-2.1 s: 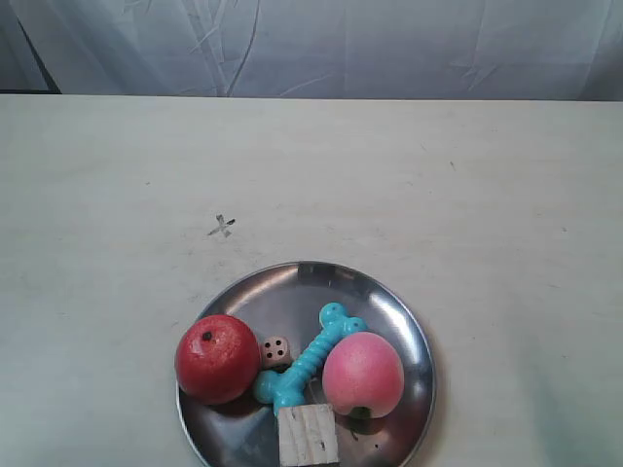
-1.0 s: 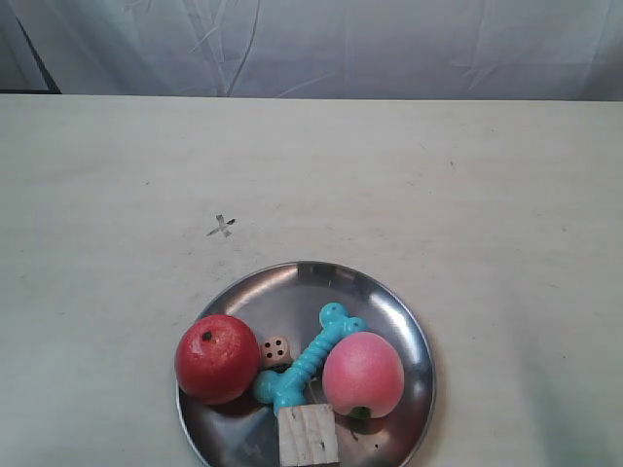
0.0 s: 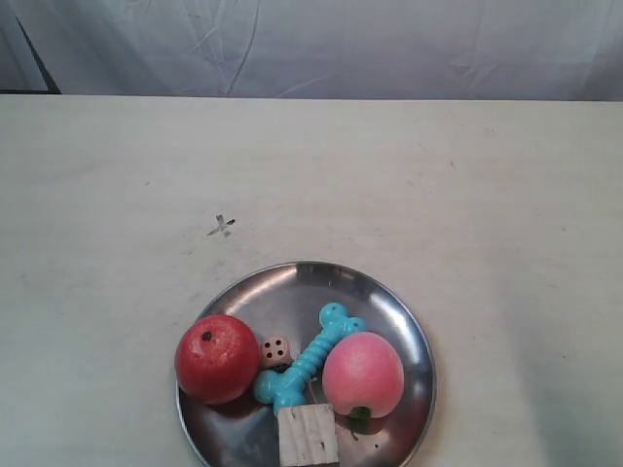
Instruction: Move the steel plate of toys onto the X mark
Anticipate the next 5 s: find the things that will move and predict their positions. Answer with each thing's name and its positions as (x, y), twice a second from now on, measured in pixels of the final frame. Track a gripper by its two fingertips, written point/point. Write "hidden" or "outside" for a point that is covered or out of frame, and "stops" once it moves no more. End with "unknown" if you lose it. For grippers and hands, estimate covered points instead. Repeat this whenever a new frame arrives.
robot's left gripper: outside (1, 64)/(1, 64) (161, 195)/(161, 195) (218, 254)/(218, 254) (227, 271)/(244, 281) (231, 270)/(248, 283) (233, 268)/(250, 281) (232, 269)/(250, 281) (228, 271)/(249, 281) stops
robot's right gripper: outside outside (505, 269)/(505, 269) (453, 387)/(453, 387) (420, 410)/(459, 455) (425, 413)/(465, 457) (427, 412)/(468, 453) (422, 411)/(465, 449) (418, 410)/(461, 448) (385, 434)/outside (378, 442)/outside

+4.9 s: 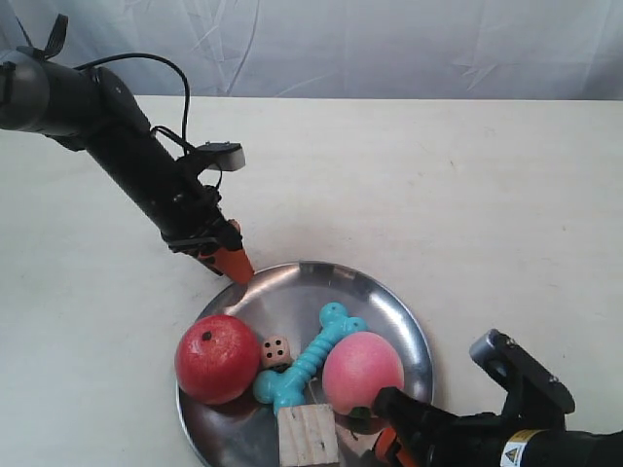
steel plate of toys: (306, 376) (303, 375) (296, 368) (292, 367) (276, 374) (259, 379) (253, 364) (246, 358) (250, 330) (245, 290) (233, 245)
robot's left gripper: (228, 272)/(249, 283) (228, 279)/(247, 291) (235, 292)/(253, 307) (238, 294)/(241, 297) (231, 298)/(235, 300) (206, 299)/(210, 302) (199, 280)/(203, 284) (190, 277)/(195, 282) (185, 260)/(190, 264) (164, 213)/(169, 218) (160, 188)/(166, 191)
robot's right gripper: (378, 446)/outside (355, 430)/outside (343, 429)/(388, 465) (363, 448)/(374, 458) (345, 461)/outside (329, 465)/outside (324, 450)/(336, 460) (317, 433)/(329, 443) (331, 394)/(337, 398) (309, 325)/(314, 328) (300, 265)/(310, 269)

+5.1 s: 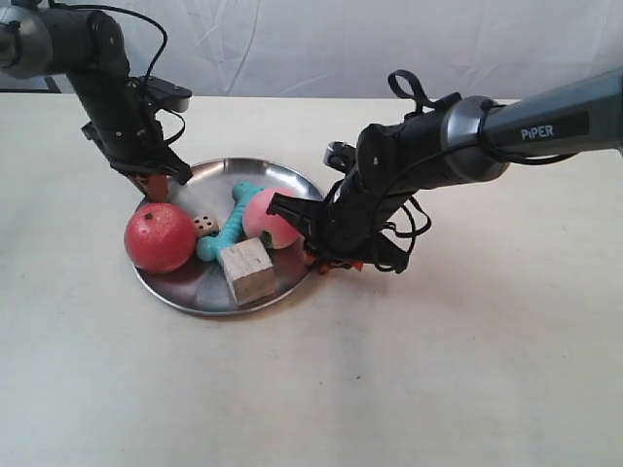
robot's left gripper: (161, 194)/(168, 197) (144, 211)/(176, 217) (123, 176)/(155, 178) (43, 30)/(43, 30) outside outside outside outside outside outside outside
robot's right gripper: (306, 261)/(316, 266) (301, 251)/(329, 259) (305, 257)/(343, 265) (412, 149)/(412, 149) outside outside outside outside outside outside outside

